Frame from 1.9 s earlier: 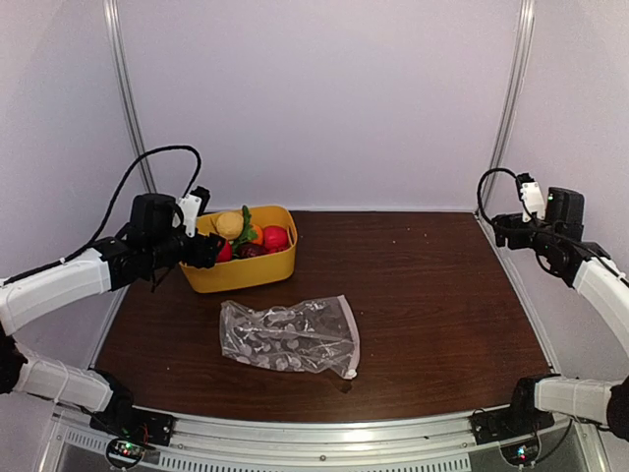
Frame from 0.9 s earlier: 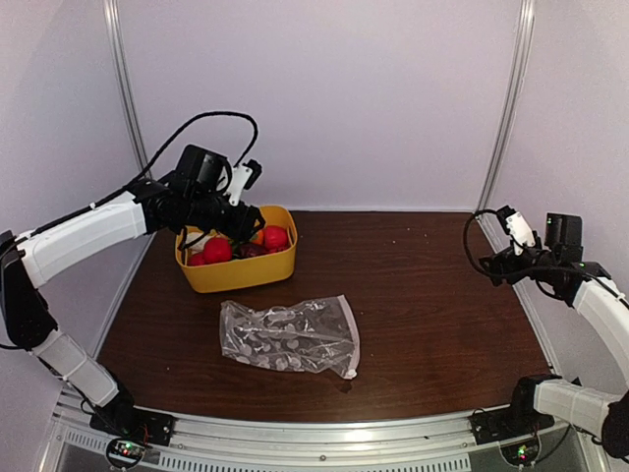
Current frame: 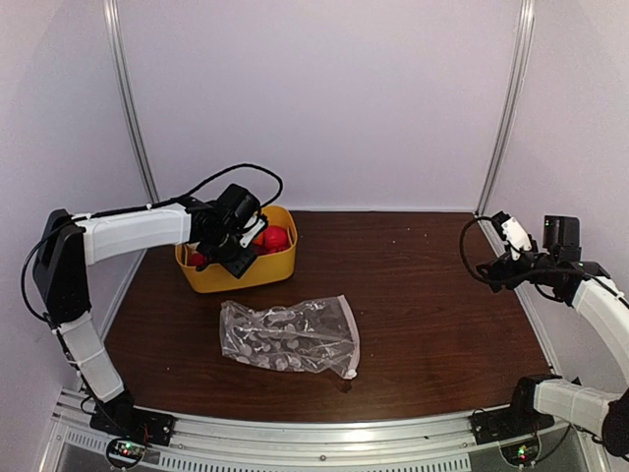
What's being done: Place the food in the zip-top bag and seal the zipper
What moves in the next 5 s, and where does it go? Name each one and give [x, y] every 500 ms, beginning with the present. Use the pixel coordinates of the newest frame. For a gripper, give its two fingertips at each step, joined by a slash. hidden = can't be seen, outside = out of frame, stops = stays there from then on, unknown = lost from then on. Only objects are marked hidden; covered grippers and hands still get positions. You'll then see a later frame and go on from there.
yellow plastic basket: [238, 251] [216, 256] [216, 266] [232, 261] stops
clear zip-top bag: [292, 335] [292, 335] [302, 339] [313, 340] [314, 340] [314, 340] [314, 340] [351, 335] [371, 307] [372, 301] [371, 297]
bright red round fruit: hidden [204, 261] [214, 268] [236, 264] [238, 264] hidden [238, 264] hidden [238, 264] [238, 264] hidden
yellow round fruit: hidden hidden [196, 249] [212, 244] [214, 244] hidden hidden hidden hidden [214, 244] hidden
white radish with green leaves: [201, 241] [183, 256] [188, 274] [211, 270] [213, 269] hidden hidden [213, 269] [213, 269] [213, 269] hidden
red apple: [200, 261] [189, 279] [201, 291] [224, 287] [226, 286] [226, 286] hidden [226, 286] stops
robot's left gripper: [231, 255]/[247, 268] [241, 267]/[243, 269] [248, 264]/[249, 264] [270, 251]/[276, 252] [262, 221]/[286, 225] [238, 265]/[260, 273] [235, 310]/[255, 317] [291, 297]/[292, 297] [351, 240]/[356, 247] [297, 215]/[323, 233] [278, 254]/[303, 266]
robot's right gripper: [478, 268]/[506, 249] [476, 272]/[503, 253] [476, 272]/[503, 253] [476, 273]/[502, 254] [476, 275]/[502, 255] [470, 284]/[490, 265] [432, 308]/[442, 284] [438, 314]/[445, 291] [442, 332]/[443, 311] [414, 354]/[412, 330] [403, 355]/[402, 341]

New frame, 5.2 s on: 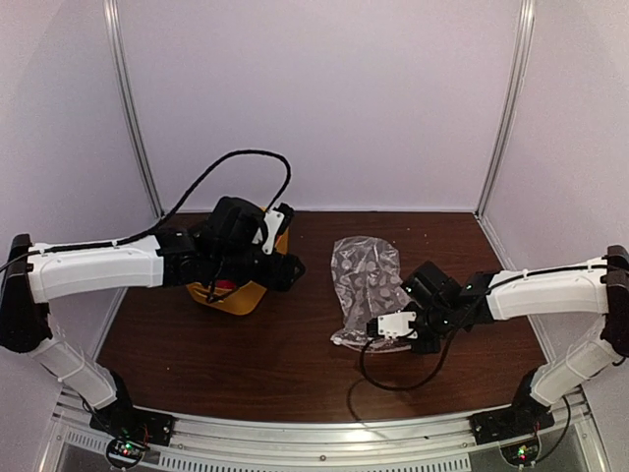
clear zip-top bag: [371, 295] [365, 248] [366, 246] [374, 241] [374, 241] [379, 237] [401, 225] [424, 213] [442, 209] [415, 245] [415, 247]
robot's left gripper: [278, 259]/[303, 270] [282, 250]/[308, 249] [323, 268]/[345, 266] [353, 257]/[373, 251] [354, 257]/[370, 250] [356, 261]/[357, 261] [366, 250]/[375, 247] [304, 237]/[338, 239] [208, 245]/[243, 248] [216, 258]/[248, 262] [226, 256]/[246, 260]
robot's right gripper: [402, 339]/[402, 339] [377, 267]/[377, 267] [381, 262]/[381, 261] [385, 253]/[385, 252] [384, 255]/[384, 255] [408, 228]/[408, 228] [429, 209]/[429, 208] [451, 210]/[451, 210] [463, 207]/[463, 207] [431, 244]/[431, 244] [430, 248]/[430, 248]

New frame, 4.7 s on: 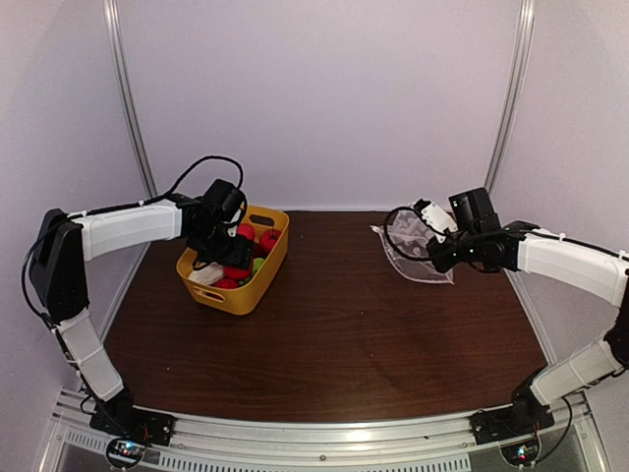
clear zip-top bag: [415, 247] [415, 247] [407, 239] [394, 237] [394, 239] [402, 240] [405, 243] [411, 228] [425, 199] [413, 267] [411, 259]
bright red round fruit: [238, 264] [236, 251] [289, 225] [349, 225] [377, 234] [384, 233] [389, 241] [402, 237] [419, 209] [421, 274] [415, 267]
robot's left gripper: [221, 258]/[249, 262] [224, 253]/[245, 256] [259, 199]/[276, 199] [342, 230]/[358, 232] [363, 234]/[380, 233] [366, 238]/[384, 235] [373, 231]/[393, 227] [382, 231]/[403, 229] [349, 205]/[372, 212] [281, 244]/[313, 261] [202, 232]/[235, 239]
robot's right gripper: [430, 247]/[431, 247] [430, 248]/[430, 247] [427, 237]/[427, 237] [408, 234]/[408, 234] [398, 232]/[398, 232] [399, 231]/[399, 231] [402, 227]/[403, 227] [415, 228]/[415, 228] [446, 194]/[446, 194] [421, 259]/[422, 259] [432, 240]/[432, 240]

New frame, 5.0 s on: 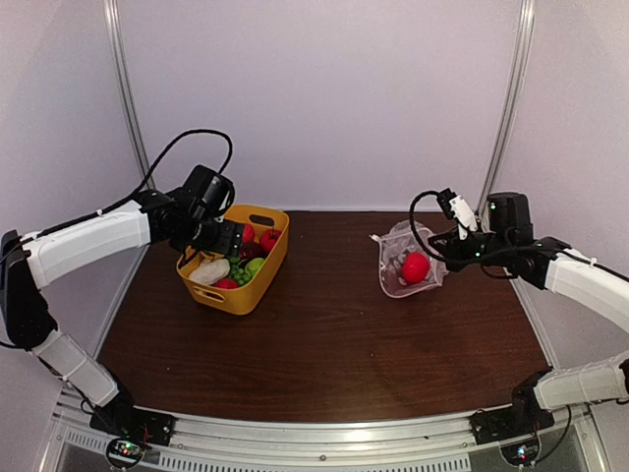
clear zip-top bag: [411, 260] [410, 255] [410, 252] [410, 252] [410, 252] [410, 255] [418, 262] [438, 274] [436, 273] [436, 252] [434, 233]
bright red round fruit: [415, 267] [412, 264] [409, 261] [409, 261] [409, 261] hidden hidden [439, 281] [437, 280] [445, 272] [446, 265]
yellow round fruit: [214, 244] [214, 245] [214, 246] [219, 240] [272, 207] [354, 241] [407, 259] [410, 252] [413, 266] [424, 263] [427, 253]
robot's left gripper: [206, 233]/[238, 240] [205, 226]/[233, 233] [201, 234]/[226, 241] [205, 236]/[225, 241] [261, 201]/[283, 206] [372, 246]/[388, 249] [397, 246]/[414, 244] [398, 253]/[416, 249] [404, 250]/[427, 245] [404, 217]/[430, 214] [357, 220]/[385, 230]
robot's right gripper: [430, 242]/[431, 242] [436, 236]/[436, 235] [436, 236]/[436, 236] [438, 236]/[438, 235] [438, 236]/[438, 236] [434, 240]/[435, 240] [430, 240]/[430, 240] [427, 243]/[427, 243] [433, 239]/[433, 239] [446, 232]/[446, 232] [461, 181]/[461, 181]

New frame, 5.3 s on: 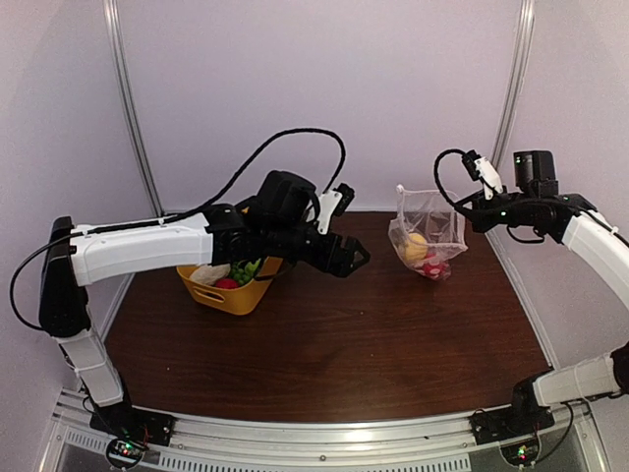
clear zip-top bag: [428, 232] [445, 217] [441, 242] [433, 264] [429, 263] [429, 263] [429, 263] [430, 263] [431, 262] [425, 248] [419, 257]
bright red round fruit: [432, 265] [447, 256] hidden hidden hidden hidden hidden hidden hidden [445, 265] [439, 266]
yellow round fruit: [413, 247] [431, 238] [439, 248] [442, 259] [440, 261] [440, 261] [440, 261] [440, 262] [439, 261] [423, 258] [420, 264]
white radish with green leaves: [213, 269] [213, 269] [213, 269] [213, 269] [213, 269] [213, 269] [213, 269] [215, 261] [269, 215] [348, 242] [394, 270]
robot's left gripper: [338, 244]/[368, 257] [288, 224]/[321, 239] [242, 221]/[275, 235] [221, 229]/[253, 242] [212, 232]/[240, 240] [195, 247]/[221, 258] [202, 267]/[221, 276] [203, 259]/[218, 265] [259, 214]/[275, 222] [339, 244]/[351, 250] [388, 284]/[398, 282]
robot's right gripper: [457, 207]/[457, 207] [475, 192]/[475, 192] [485, 182]/[486, 182] [440, 248]/[441, 248] [439, 249]/[440, 249] [439, 250]/[439, 250] [440, 250]/[440, 250] [441, 249]/[441, 249] [444, 244]/[445, 244] [440, 219]/[440, 219] [428, 229]/[428, 229]

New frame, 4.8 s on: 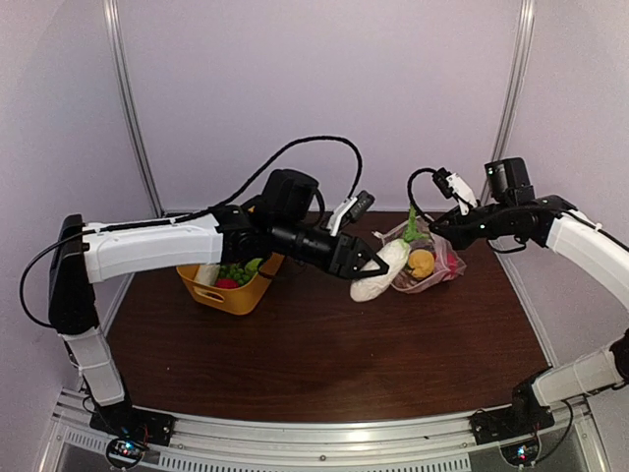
clear zip-top bag: [423, 256] [414, 258] [435, 271] [436, 269] [428, 279] [427, 231] [408, 260] [399, 274] stops
bright red round fruit: [445, 262] [433, 271] [472, 281] [471, 285] [461, 315] [445, 268] [413, 252] [406, 249] stops
yellow round fruit: [420, 264] hidden [446, 276] [444, 277] [440, 299] [427, 249] [395, 252] [386, 257] stops
white radish with green leaves: [383, 265] [408, 275] [405, 267] [416, 261] [417, 284] [413, 240] [399, 270] [392, 284] stops
red apple: [226, 286] [226, 286] hidden [226, 286] [226, 286] [226, 286] [226, 286] [226, 286] [226, 286] [226, 286] [218, 272]
robot's left gripper: [375, 267]/[385, 270] [400, 280]/[410, 274] [400, 272]/[406, 257] [412, 260]/[418, 241] [404, 249]/[417, 227] [360, 188]/[382, 181] [254, 217]/[283, 223] [226, 248]/[251, 257] [215, 268]/[238, 276] [219, 283]/[239, 292] [210, 250]/[231, 258]
robot's right gripper: [432, 228]/[432, 228] [426, 230]/[426, 230] [427, 244]/[427, 243] [422, 249]/[422, 249] [424, 241]/[424, 241] [450, 188]/[450, 188] [419, 246]/[419, 246] [414, 261]/[414, 261] [418, 264]/[419, 264] stops

